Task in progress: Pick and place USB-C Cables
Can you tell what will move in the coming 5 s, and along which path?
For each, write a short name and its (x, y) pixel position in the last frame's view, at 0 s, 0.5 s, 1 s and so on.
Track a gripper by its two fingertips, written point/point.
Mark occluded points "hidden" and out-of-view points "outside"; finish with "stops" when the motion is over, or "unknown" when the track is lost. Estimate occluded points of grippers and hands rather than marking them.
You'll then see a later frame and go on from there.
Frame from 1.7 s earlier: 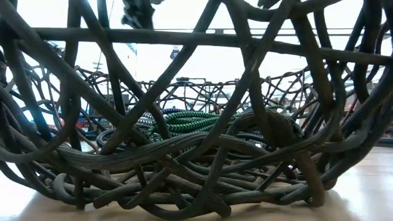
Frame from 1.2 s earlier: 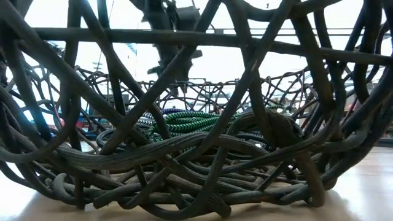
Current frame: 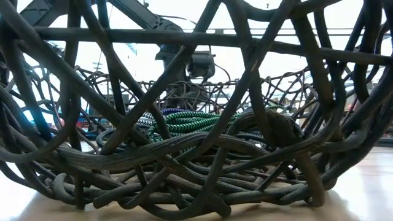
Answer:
teal-green braided cable: hidden hidden hidden hidden hidden hidden (193, 34) (185, 16) (198, 46) (213, 83) (215, 106)
robot's left gripper: (179, 139)/(186, 139) (183, 140)/(190, 141) (185, 137)/(192, 137) (177, 144)/(183, 145) (181, 145)/(182, 145) (184, 101)/(185, 101) (161, 48)/(160, 48) (145, 35)/(145, 34) (146, 68)/(145, 67) (170, 103)/(169, 103) (177, 110)/(176, 107)

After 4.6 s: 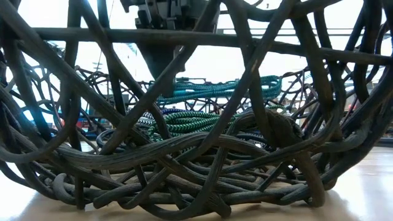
dark woven basket: (194, 107) (194, 107) (184, 101) stops
teal-green braided cable: (215, 90) (215, 110) (215, 120) (210, 120) stops
green and black braided cable: (203, 125) (203, 125) (179, 133) (176, 135) stops
robot's left gripper: (171, 107)/(171, 106) (177, 111)/(176, 106) (180, 88)/(185, 84) (180, 78)/(185, 76) (169, 89)/(175, 87) (159, 95)/(164, 92) (157, 97)/(163, 94) stops
robot's right gripper: outside outside outside outside outside outside (280, 54)/(282, 59) (286, 104)/(289, 108) (289, 130)/(291, 133) (294, 146)/(295, 148) (286, 144)/(286, 144)

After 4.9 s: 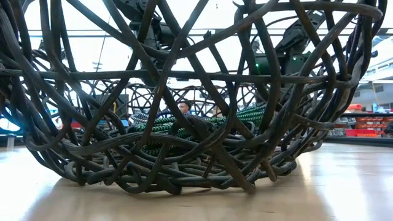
white coiled cable: hidden hidden hidden (225, 22) (211, 58) (198, 93) (187, 112) stops
robot's right gripper: (288, 144)/(289, 144) (279, 119)/(279, 120) (257, 28)/(257, 29) (260, 50)/(260, 52) (239, 83)/(239, 85) (236, 81)/(235, 92) (226, 52)/(228, 61) (236, 77)/(238, 82) (237, 105)/(239, 111) (238, 127)/(240, 132) (234, 128)/(235, 133)

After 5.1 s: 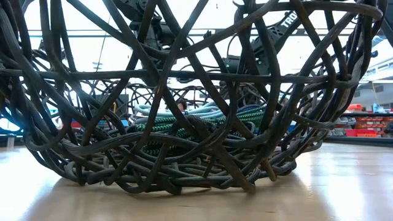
black cable with red strap: hidden hidden hidden hidden hidden hidden hidden (228, 22) (222, 39) (204, 91) (201, 103)
robot's right gripper: (233, 128)/(235, 133) (234, 130)/(234, 131) (251, 136)/(251, 137) (249, 137)/(248, 140) (247, 138)/(247, 138) (244, 121)/(244, 121) (247, 55)/(247, 55) (261, 10)/(261, 10) (260, 17)/(260, 17) (247, 76)/(247, 76) (236, 66)/(238, 75)

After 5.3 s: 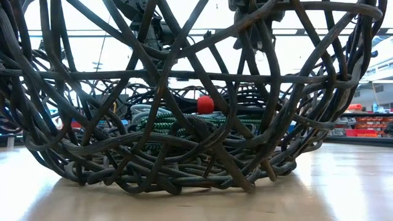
robot's right gripper: (233, 40)/(235, 50) (277, 74)/(279, 78) (295, 105)/(295, 112) (286, 119)/(287, 127) (289, 126)/(290, 135) (285, 130)/(286, 139) (287, 140)/(288, 149) (282, 145)/(283, 151) (275, 138)/(275, 138) (261, 74)/(261, 74) (249, 21)/(248, 21)

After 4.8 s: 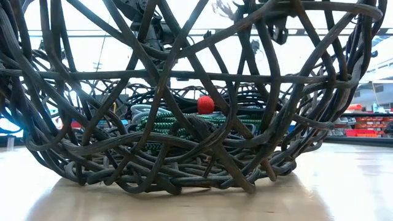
small grey cable: (239, 14) (235, 68) hidden hidden hidden hidden hidden hidden hidden hidden hidden
robot's left gripper: (160, 96)/(169, 93) (161, 96)/(169, 93) (161, 96)/(169, 93) (170, 97)/(177, 93) (170, 124)/(173, 126) (169, 133)/(172, 134) (168, 133)/(171, 134) (160, 143)/(162, 143) (159, 145)/(162, 145) (166, 145)/(167, 145) (168, 145)/(168, 145)
robot's right gripper: (251, 25)/(251, 26) (252, 68)/(252, 68) (232, 73)/(231, 80) (230, 28)/(229, 41) outside outside outside outside stops

